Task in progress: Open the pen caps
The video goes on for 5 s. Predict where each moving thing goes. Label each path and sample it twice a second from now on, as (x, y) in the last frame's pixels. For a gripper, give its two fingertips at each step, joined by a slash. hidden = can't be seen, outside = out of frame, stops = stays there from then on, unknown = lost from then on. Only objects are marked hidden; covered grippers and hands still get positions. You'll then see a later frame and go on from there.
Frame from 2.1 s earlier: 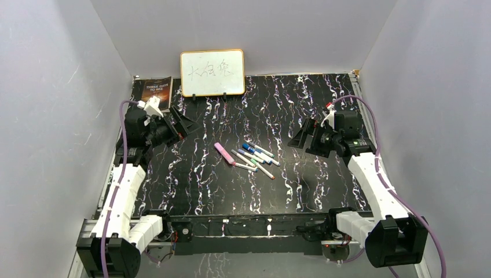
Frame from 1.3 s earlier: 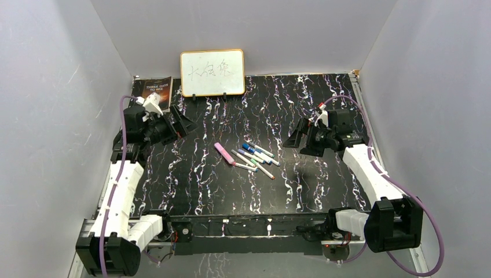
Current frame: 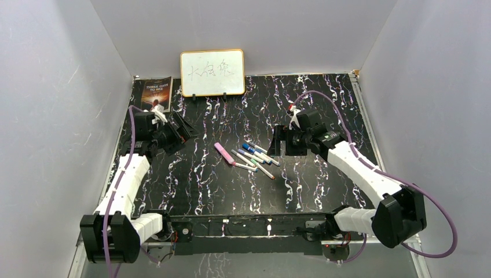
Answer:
pink highlighter: (225, 154) (225, 154) (225, 154) (225, 154) (225, 154) (225, 154) (225, 154) (227, 154) (232, 155) (237, 156) (240, 155)
lilac highlighter cap: (219, 147) (219, 147) (219, 147) (219, 147) (219, 147) hidden hidden hidden hidden (229, 144) (233, 144)
robot's left gripper: (185, 145)/(199, 133) (187, 141)/(200, 129) (188, 142)/(202, 130) (187, 156)/(201, 144) (183, 162)/(198, 149) (182, 165)/(197, 152) (182, 164)/(197, 152) (188, 153)/(201, 142) (197, 141)/(206, 131) (204, 143)/(208, 131) (215, 159)/(224, 144)
robot's right gripper: (268, 153)/(285, 153) (265, 156)/(281, 155) (267, 155)/(280, 154) (250, 154)/(261, 151) (220, 151)/(230, 146) (221, 154)/(231, 148) (222, 154)/(225, 152) (213, 141)/(217, 138) (233, 170)/(233, 167) (232, 153)/(236, 152) (239, 151)/(243, 149)

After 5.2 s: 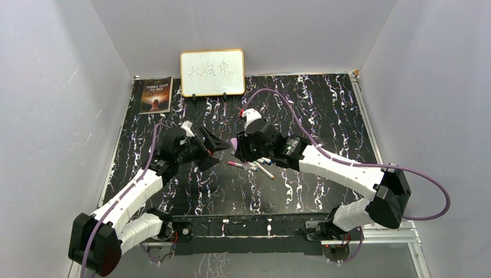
pink highlighter: (241, 155) (240, 161) (239, 167) (241, 169) (242, 171) (243, 171) (244, 173) (245, 175) (249, 183) (253, 186) (253, 170)
lilac highlighter cap: (235, 144) (234, 151) (233, 158) (234, 160) (236, 161) (238, 162) (240, 162) (240, 163) hidden (220, 136) (216, 137)
robot's left gripper: (220, 160)/(230, 146) (225, 160)/(236, 147) (230, 162)/(240, 152) (236, 160)/(238, 158) (238, 158)/(240, 156) (245, 156)/(247, 155) (248, 154)/(249, 153) (248, 158)/(249, 157) (247, 155)/(248, 155) (224, 126)/(226, 124) (214, 147)/(217, 145)
robot's right gripper: (236, 154)/(241, 152) (235, 165)/(240, 163) (235, 169)/(239, 167) (233, 171)/(238, 169) (235, 179)/(246, 174) (243, 172)/(248, 171) (240, 178)/(241, 178) (243, 182)/(243, 182) (246, 180)/(247, 179) (254, 199)/(255, 199) (262, 167)/(265, 166)

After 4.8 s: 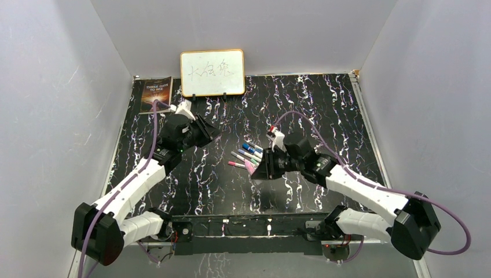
pink highlighter: (253, 170) hidden (304, 152) (304, 152) (304, 152) hidden hidden hidden (304, 152) stops
lilac highlighter cap: (216, 137) hidden hidden hidden (199, 162) (199, 162) (199, 162) (199, 162) (199, 162) hidden hidden
white marker with red tip and blue end: (244, 167) (244, 167) (244, 167) (244, 167) (244, 167) (244, 167) (244, 167) (243, 169) (244, 174) (238, 175) (227, 174)
small pinkish-red marker cap: (232, 164) (232, 164) (232, 164) (232, 164) (232, 164) (232, 164) (232, 164) hidden (236, 166) (229, 164) (219, 162)
robot's left gripper: (218, 132)/(221, 131) (204, 160)/(207, 159) (197, 164)/(201, 163) (195, 160)/(200, 159) (190, 157)/(206, 154) (189, 149)/(211, 142) (189, 154)/(210, 146) (189, 156)/(210, 148) (190, 157)/(211, 149) (206, 161)/(222, 151) (217, 159)/(228, 147)
robot's right gripper: (252, 176)/(255, 175) (289, 155)/(293, 155) (301, 152)/(305, 153) (300, 152)/(306, 152) (296, 148)/(308, 149) (261, 158)/(271, 155) (241, 162)/(249, 158) (239, 170)/(246, 165) (241, 173)/(245, 170) (238, 174)/(241, 173) (227, 176)/(229, 175)

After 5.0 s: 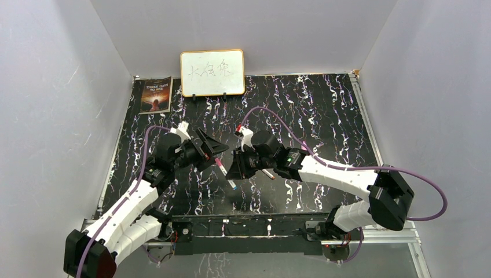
white marker with red tip and blue end: (227, 174) (228, 174) (230, 173) (231, 173) (232, 175) (241, 182) (250, 190) (268, 180) (299, 154) stops
robot's left gripper: (218, 159)/(228, 147) (224, 160)/(232, 152) (225, 160)/(228, 157) (227, 159)/(229, 158) (229, 161)/(230, 160) (230, 161)/(231, 160) (221, 145)/(223, 144) (211, 145)/(213, 145) (207, 155)/(208, 154) (206, 158)/(208, 157) (205, 161)/(206, 161)
robot's right gripper: (226, 176)/(228, 175) (225, 174)/(227, 173) (229, 174)/(231, 173) (230, 173)/(232, 172) (224, 173)/(231, 170) (228, 175)/(230, 174) (241, 188)/(242, 188) (257, 167)/(260, 167) (300, 153)/(303, 152) (297, 152)/(301, 152) (293, 151)/(301, 150)

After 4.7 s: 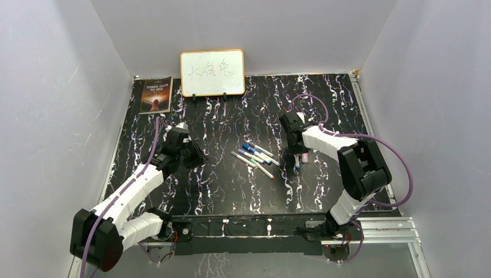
small pinkish-red marker cap: hidden hidden (201, 163) (203, 169) (209, 177) (215, 180) stops
white marker with green tip and orange end: (263, 169) (263, 169) (263, 169) (263, 169) (263, 169) (263, 170) (258, 171) (250, 172) (245, 173) stops
small green marker cap: (254, 161) (254, 161) (254, 161) (254, 161) (254, 161) hidden hidden hidden (238, 161) hidden hidden
white marker with grey cap: (261, 149) (261, 149) (261, 149) (261, 149) (261, 149) hidden hidden hidden (293, 116) (298, 109) (300, 107)
robot's left gripper: (206, 160)/(207, 159) (203, 159)/(204, 158) (198, 161)/(202, 160) (195, 159)/(204, 157) (191, 152)/(204, 149) (194, 156)/(207, 151) (201, 161)/(215, 155) (226, 160)/(236, 153) (237, 160)/(245, 155) (243, 157)/(244, 157) (245, 160)/(247, 159)
robot's right gripper: (296, 153)/(301, 152) (287, 147)/(298, 146) (276, 154)/(286, 152) (271, 162)/(281, 161) (261, 170)/(270, 167) (263, 173)/(268, 171) (265, 174)/(268, 173) (251, 172)/(253, 171) (244, 173)/(246, 173) stops

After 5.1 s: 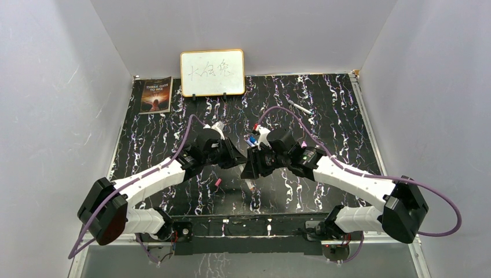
white marker with green tip and orange end: (246, 177) (247, 178) (248, 179) (253, 186) (264, 186) (282, 165) (294, 156) stops
robot's left gripper: (246, 161)/(247, 160) (247, 160)/(248, 160) (248, 162)/(249, 161) (239, 149)/(241, 148) (217, 139)/(218, 139) (213, 150)/(214, 149) (214, 151)/(215, 150) (213, 154)/(215, 153) (213, 154)/(215, 153) (212, 157)/(213, 156) (202, 163)/(204, 163)
robot's right gripper: (241, 175)/(248, 172) (242, 176)/(244, 175) (244, 180)/(245, 179) (249, 187)/(250, 186) (260, 191)/(261, 191) (287, 157)/(289, 158) (290, 155)/(292, 155) (292, 155)/(294, 155) (294, 154)/(299, 154) (291, 153)/(302, 154) (285, 149)/(299, 150)

